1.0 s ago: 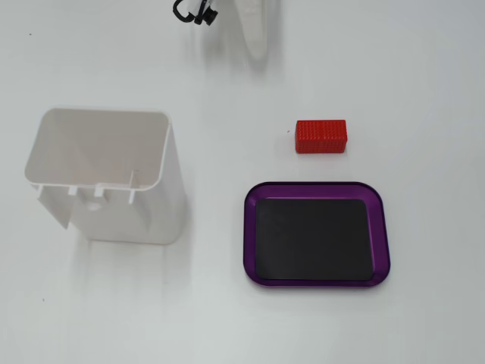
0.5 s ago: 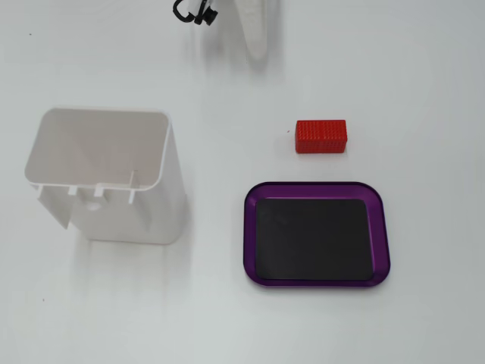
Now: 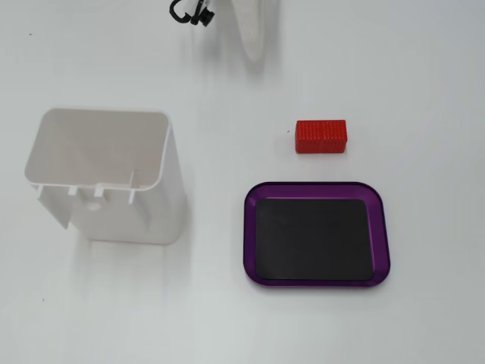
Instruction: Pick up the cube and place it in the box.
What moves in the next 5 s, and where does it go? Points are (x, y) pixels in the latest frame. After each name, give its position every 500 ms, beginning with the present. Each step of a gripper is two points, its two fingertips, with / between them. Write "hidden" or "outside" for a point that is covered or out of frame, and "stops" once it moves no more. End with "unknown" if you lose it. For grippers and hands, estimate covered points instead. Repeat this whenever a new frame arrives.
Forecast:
red studded block: (321, 136) (321, 136) (321, 136) (321, 136) (321, 136) (321, 136) (320, 135) (323, 120) (343, 97) (343, 170) (338, 225)
white robot gripper: (255, 61)/(255, 57) (278, 93)/(278, 77) (302, 124)/(301, 98) (325, 155)/(324, 118) (324, 157)/(323, 120) (322, 158)/(322, 121) (321, 156)/(321, 122) (325, 133)/(324, 112) (347, 107)/(342, 88) (346, 181)/(341, 162) (346, 211)/(341, 188)

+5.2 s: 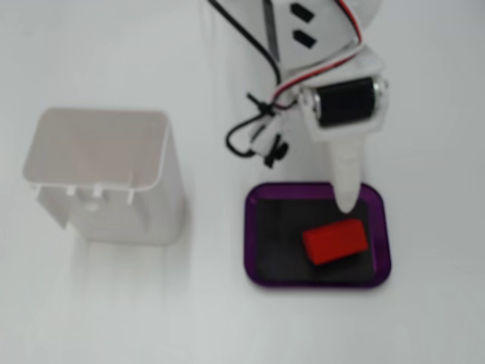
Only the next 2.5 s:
red studded block: (335, 242) (344, 258) stops
white robot gripper: (346, 212)/(341, 187) (338, 136)/(331, 106) (318, 25)/(311, 3) outside (249, 68)/(249, 55) (249, 56)/(249, 53)

